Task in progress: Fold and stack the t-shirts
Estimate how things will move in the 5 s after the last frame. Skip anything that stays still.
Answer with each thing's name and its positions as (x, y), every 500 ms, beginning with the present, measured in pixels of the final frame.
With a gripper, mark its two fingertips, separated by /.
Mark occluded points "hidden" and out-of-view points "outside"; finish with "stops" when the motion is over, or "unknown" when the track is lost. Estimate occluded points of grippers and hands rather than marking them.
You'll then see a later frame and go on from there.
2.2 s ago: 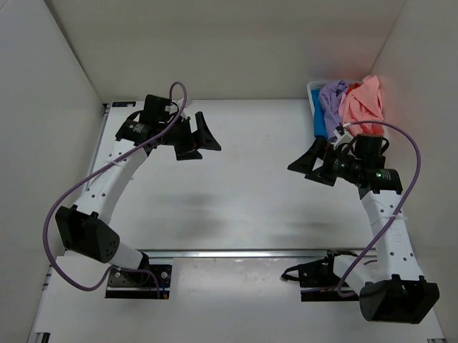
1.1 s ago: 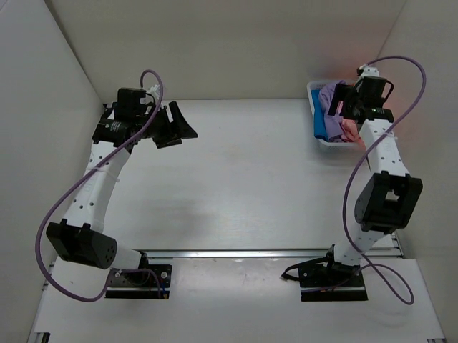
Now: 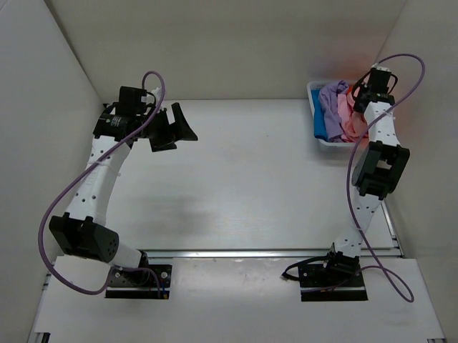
salmon pink t-shirt: (362, 111) (353, 110) (295, 118) (245, 166) (242, 169) (242, 169) (242, 168) (238, 169) (232, 167) (230, 163) (224, 160)
robot's left gripper: (177, 146)/(196, 138) (180, 159)/(197, 150) (176, 143)/(193, 132) (189, 154)/(208, 145) (208, 195)/(228, 187) (220, 205)/(241, 199) (228, 206)/(248, 203) (221, 211)/(221, 211) (181, 159)/(181, 159) (172, 162)/(172, 162) (170, 165)/(170, 165)
robot's right gripper: (360, 109)/(362, 109) (375, 51)/(377, 51) (313, 42)/(316, 41) (241, 130)/(258, 129) (292, 132)/(309, 136) (288, 144)/(304, 147) (294, 147)/(311, 150) (298, 147)/(315, 149) (273, 166)/(279, 167) (269, 187)/(283, 187) (272, 188)/(278, 188)

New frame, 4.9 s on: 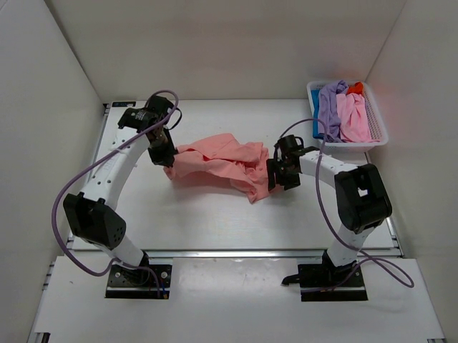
salmon pink t-shirt: (230, 163) (206, 151) (217, 114) (213, 136) (213, 149) (214, 151) (224, 173) (230, 180) (229, 177) stops
robot's left gripper: (170, 165)/(170, 165) (156, 120)/(156, 120) (139, 58)/(139, 58) (136, 48)/(136, 48) (151, 63)/(151, 63) (147, 140)/(147, 140) (169, 213)/(169, 213) (171, 199)/(171, 199) (170, 183)/(170, 183) (174, 171)/(174, 171) (169, 164)/(176, 161)
robot's right gripper: (269, 189)/(284, 188) (276, 138)/(278, 138) (332, 73)/(334, 73) (314, 86)/(316, 86) (299, 63)/(302, 63) (306, 147)/(308, 147) (301, 210)/(303, 210) (310, 213)/(312, 214) (312, 209)/(314, 211) (313, 206)/(316, 208) (308, 191)/(323, 197)

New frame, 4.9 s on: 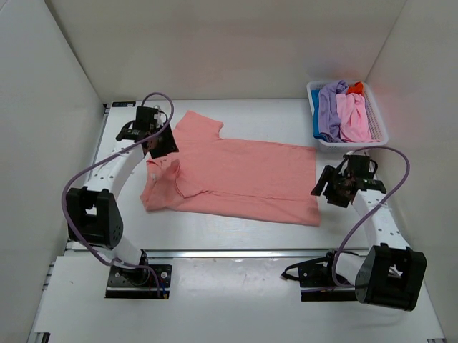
robot's left gripper: (167, 154)/(178, 151) (174, 206)/(177, 206) (172, 220)/(174, 220) (170, 199)/(174, 198) (168, 200)/(169, 200) (164, 208)/(164, 208) (160, 214)/(160, 214) (153, 162)/(162, 158) (154, 128)/(168, 123) (160, 134)/(174, 128) (169, 134)/(169, 134)
robot's right gripper: (312, 193)/(328, 201) (293, 195)/(307, 199) (287, 198)/(301, 200) (285, 199)/(299, 200) (285, 199)/(299, 199) (284, 197)/(298, 198) (282, 198)/(298, 197) (282, 158)/(301, 161) (280, 138)/(298, 144) (286, 139)/(303, 145) (286, 137)/(303, 143)

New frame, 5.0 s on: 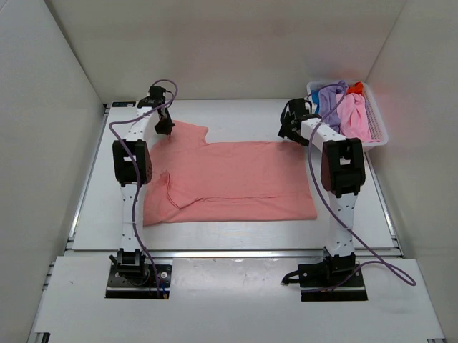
salmon pink t-shirt: (220, 179) (220, 179) (221, 181) (223, 190) (225, 194) (225, 195) (225, 195) (225, 194) (229, 182) (225, 178) (223, 177)
robot's left gripper: (169, 134)/(169, 134) (171, 136)/(171, 136) (165, 135)/(165, 135) (160, 172)/(160, 172) (156, 184)/(156, 184) (154, 189)/(154, 189) (156, 188)/(161, 186) (183, 207)/(186, 205) (195, 157)/(196, 157) (213, 143)/(213, 143) (211, 141)/(212, 141)
robot's right gripper: (286, 137)/(303, 143) (295, 142)/(297, 143) (298, 145)/(299, 146) (301, 173)/(303, 174) (305, 178)/(307, 179) (304, 185)/(306, 186) (303, 169)/(312, 171) (290, 178)/(292, 179) (278, 196)/(280, 197) (245, 219)/(247, 219) (237, 227)/(239, 227)

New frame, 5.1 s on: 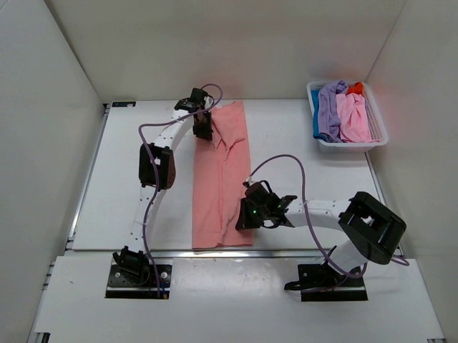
salmon pink t-shirt: (222, 177) (228, 177) (228, 177) (228, 177) (228, 177) (229, 181) (227, 165) (227, 157) stops
robot's left gripper: (207, 139)/(210, 139) (196, 126)/(207, 123) (188, 211)/(202, 209) (197, 233)/(212, 230) (210, 243)/(210, 243) (200, 247)/(200, 247) (203, 200)/(203, 200) (201, 180)/(201, 180) (190, 161)/(198, 154) (197, 205)/(207, 197) (204, 194)/(206, 193)
robot's right gripper: (237, 228)/(239, 228) (246, 223)/(249, 222) (255, 218)/(268, 216) (257, 236)/(269, 236) (261, 239)/(262, 239) (264, 250)/(266, 250) (256, 200)/(258, 201) (254, 169)/(256, 169) (254, 147)/(267, 149) (261, 191)/(274, 194) (257, 192)/(260, 193)

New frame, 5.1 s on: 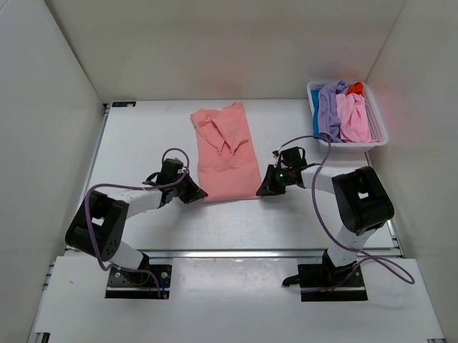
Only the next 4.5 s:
salmon pink t-shirt: (228, 154) (229, 171) (229, 176) (230, 179) (233, 185) (234, 172) (234, 159) (233, 154) (232, 154) (226, 154)
robot's left gripper: (206, 194)/(206, 194) (194, 219)/(202, 212) (193, 224)/(202, 216) (204, 226)/(204, 226) (201, 236)/(201, 236) (205, 192)/(205, 192) (203, 127)/(210, 115) (198, 149)/(208, 137) (202, 155)/(217, 149) (205, 153)/(205, 153)
robot's right gripper: (257, 194)/(258, 194) (257, 220)/(259, 220) (258, 221)/(259, 221) (257, 222)/(258, 222) (264, 239)/(266, 240) (267, 197)/(268, 198) (257, 122)/(268, 126) (264, 124)/(277, 126) (278, 107)/(293, 109) (311, 117)/(323, 122)

